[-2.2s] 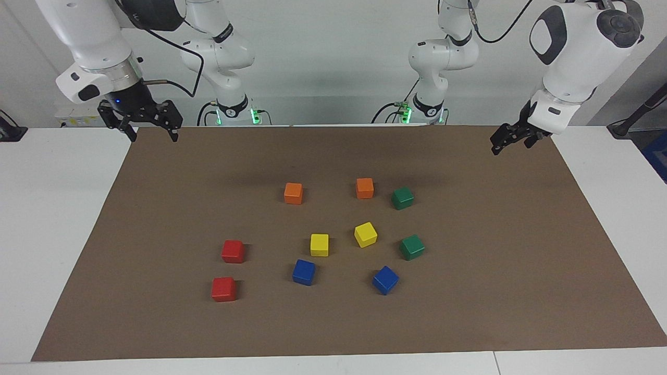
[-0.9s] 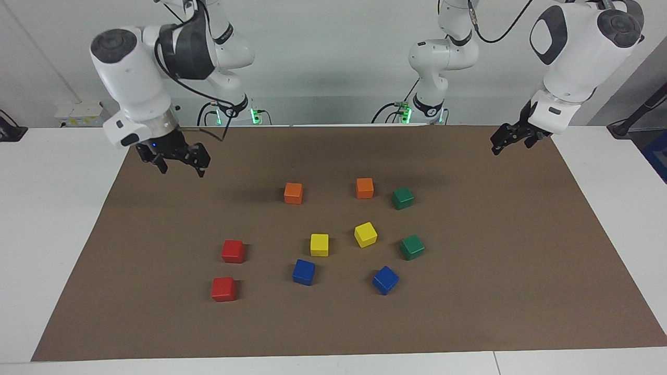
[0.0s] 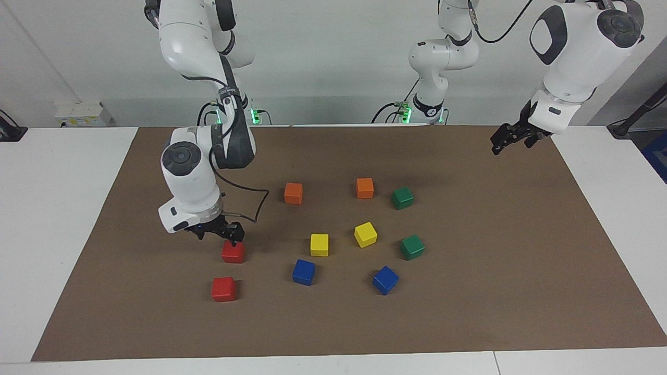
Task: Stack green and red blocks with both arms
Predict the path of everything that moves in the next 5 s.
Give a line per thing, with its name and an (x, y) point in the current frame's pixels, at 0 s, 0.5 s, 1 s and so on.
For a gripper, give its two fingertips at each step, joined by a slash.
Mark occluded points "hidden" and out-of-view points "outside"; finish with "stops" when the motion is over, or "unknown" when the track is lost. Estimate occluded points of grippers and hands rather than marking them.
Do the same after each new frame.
red block: (233, 251) (233, 251) (233, 252) (225, 250) (180, 236) (173, 228) (176, 236) (179, 242) (182, 248) stops
robot's right gripper: (206, 240)/(236, 247) (218, 246)/(248, 251) (222, 249)/(248, 253) (226, 251)/(243, 253) (171, 234)/(190, 234) (166, 229)/(184, 226) (171, 240)/(188, 238) (170, 243)/(188, 241) (164, 245)/(194, 241) (161, 244)/(195, 239) (186, 263)/(221, 263)

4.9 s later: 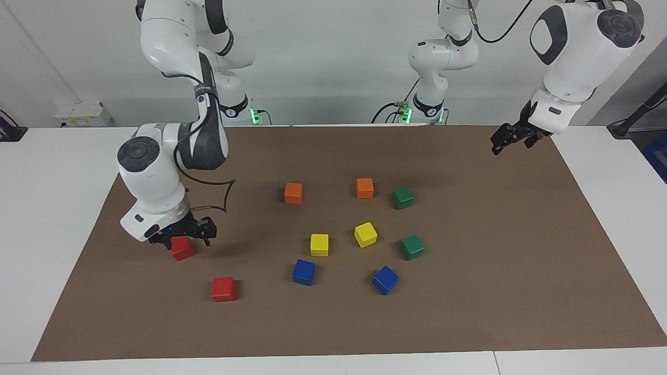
red block: (223, 289) (223, 289) (223, 289) (224, 289) (226, 289) (225, 288) (189, 256) (170, 239) stops
green block: (402, 198) (402, 198) (402, 198) (402, 198) (402, 198) (402, 198) (402, 198) (402, 198) (415, 200) (445, 206) (475, 212)
robot's left gripper: (498, 151)/(528, 144) (498, 151)/(528, 144) (498, 151)/(528, 144) (498, 151)/(528, 144) (481, 152)/(512, 145) (415, 179)/(444, 174) (404, 200)/(430, 193) (393, 205)/(417, 198) (390, 206)/(410, 198) (411, 205)/(425, 201) (479, 216)/(495, 215)
robot's right gripper: (183, 260)/(217, 259) (201, 274)/(235, 277) (200, 281)/(233, 285) (210, 289)/(242, 290) (217, 293)/(236, 293) (214, 290)/(233, 289) (173, 253)/(194, 248) (160, 244)/(179, 235) (163, 248)/(182, 240) stops

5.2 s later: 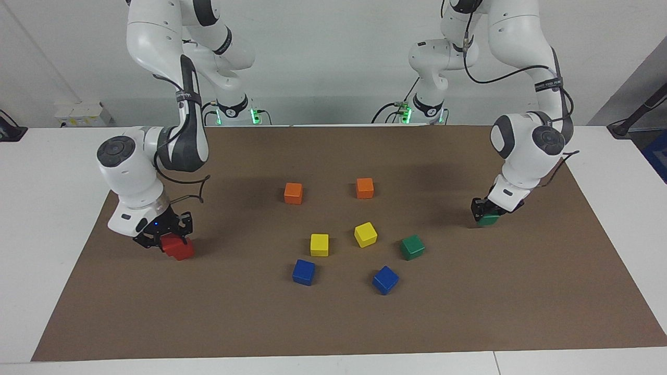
green block: (413, 247) (413, 247) (413, 247) (413, 247) (413, 247) (413, 247) (421, 245) (464, 235) (489, 225) (503, 218) (505, 216)
robot's left gripper: (476, 223)/(492, 222) (484, 229)/(500, 228) (482, 230)/(511, 229) (426, 248)/(453, 239) (411, 262)/(436, 248) (407, 258)/(431, 245) (403, 255)/(420, 246) (449, 240)/(465, 235) (494, 230)/(511, 228) (494, 223)/(510, 223) (495, 220)/(512, 219)
robot's right gripper: (165, 249)/(184, 242) (164, 249)/(183, 242) (165, 249)/(184, 242) (163, 249)/(187, 241) (156, 249)/(189, 239) (147, 226)/(183, 218) (138, 188)/(176, 184) (131, 158)/(170, 153) (140, 147)/(178, 143) (136, 146)/(174, 142) (125, 150)/(165, 148)

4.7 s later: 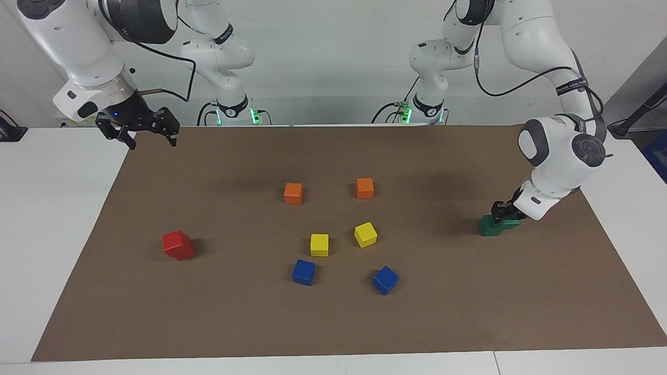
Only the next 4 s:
robot's left gripper: (498, 221)/(515, 220) (494, 219)/(511, 219) (493, 219)/(510, 219) (491, 217)/(520, 217) (506, 169)/(539, 169) (508, 157)/(541, 156) (512, 160)/(546, 159) (508, 157)/(543, 156) (512, 154)/(548, 153)

